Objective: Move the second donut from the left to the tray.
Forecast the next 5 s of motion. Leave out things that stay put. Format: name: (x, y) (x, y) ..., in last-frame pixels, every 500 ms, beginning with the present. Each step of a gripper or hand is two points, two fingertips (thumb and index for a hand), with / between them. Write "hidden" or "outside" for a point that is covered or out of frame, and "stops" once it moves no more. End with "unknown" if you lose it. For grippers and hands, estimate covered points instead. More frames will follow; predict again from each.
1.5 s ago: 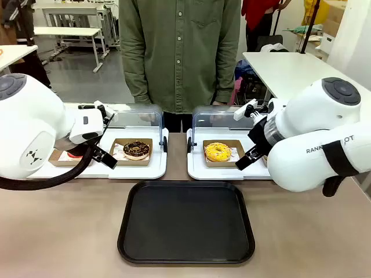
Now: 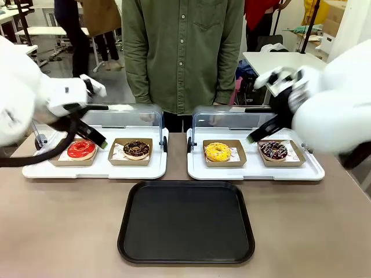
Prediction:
robot's left gripper: (103, 146)/(84, 133) (54, 124)/(52, 113) (10, 127)/(19, 112) (20, 127)/(28, 112) (20, 127)/(27, 112) (21, 130)/(29, 115) (5, 139)/(18, 122) (10, 139)/(22, 123) stops
robot's right gripper: (271, 129)/(250, 140) (344, 102)/(333, 111) outside/(370, 115) outside outside stops

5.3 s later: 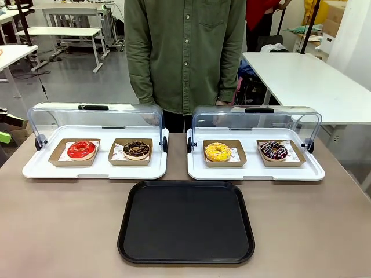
hand on the left: (156, 120)/(153, 124) (155, 120)/(152, 124) (155, 120)/(152, 124) (155, 120)/(152, 124) (155, 120)/(152, 124) (155, 120)/(152, 124) (154, 120)/(151, 124) (153, 120)/(151, 124) (146, 100)/(144, 109) (138, 83)/(137, 98) (137, 88)/(135, 105)
hand on the right: (214, 119)/(216, 125) (213, 120)/(216, 125) (213, 120)/(216, 125) (213, 120)/(216, 125) (213, 120)/(215, 125) (213, 120)/(215, 125) (213, 120)/(215, 125) (213, 120)/(215, 125) (212, 120)/(214, 125) (210, 119)/(212, 124) (207, 116)/(209, 121)

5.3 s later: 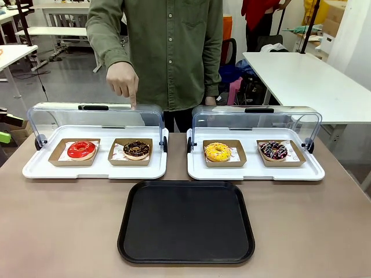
hand on the right: (205, 115)/(207, 120) (209, 117)/(211, 122) (218, 121)/(221, 127) stops
robot's left gripper: (9, 139)/(21, 123) (9, 139)/(21, 123) (16, 134)/(28, 117) (61, 137)/(73, 118) (103, 168)/(114, 146) (109, 173)/(118, 151) (110, 171)/(118, 150) (111, 169)/(118, 149) (109, 167)/(116, 148) (109, 167)/(115, 149) (112, 168)/(118, 151)

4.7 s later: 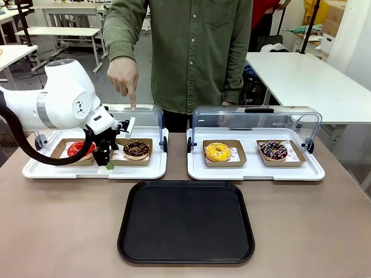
chocolate sprinkle donut in cardboard box: (131, 152) (131, 152) (131, 152) (131, 152) (132, 151) (133, 150) (134, 147) (132, 141) (141, 157) (162, 177) (183, 198)
hand on the left: (135, 89)/(133, 109) (135, 89)/(134, 109) (136, 90)/(134, 109) (136, 90)/(134, 109) (141, 98)/(139, 113) (150, 111)/(147, 119) (157, 119)/(154, 122) stops
robot's left gripper: (110, 167)/(116, 149) (112, 169)/(119, 151) (115, 166)/(117, 161) (115, 166)/(116, 162) (115, 164)/(115, 164) (116, 163)/(116, 162) (115, 156)/(115, 156) (114, 152)/(114, 152) (115, 171)/(115, 171) (136, 189)/(136, 188) (160, 215)/(160, 215)

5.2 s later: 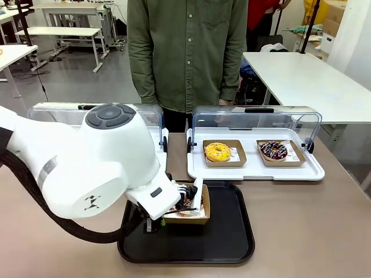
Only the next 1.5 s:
chocolate sprinkle donut in cardboard box: (185, 203) (187, 211) stops
robot's left gripper: (163, 222)/(163, 221) (165, 233)/(165, 232) (163, 241)/(165, 228) (162, 240)/(165, 223)

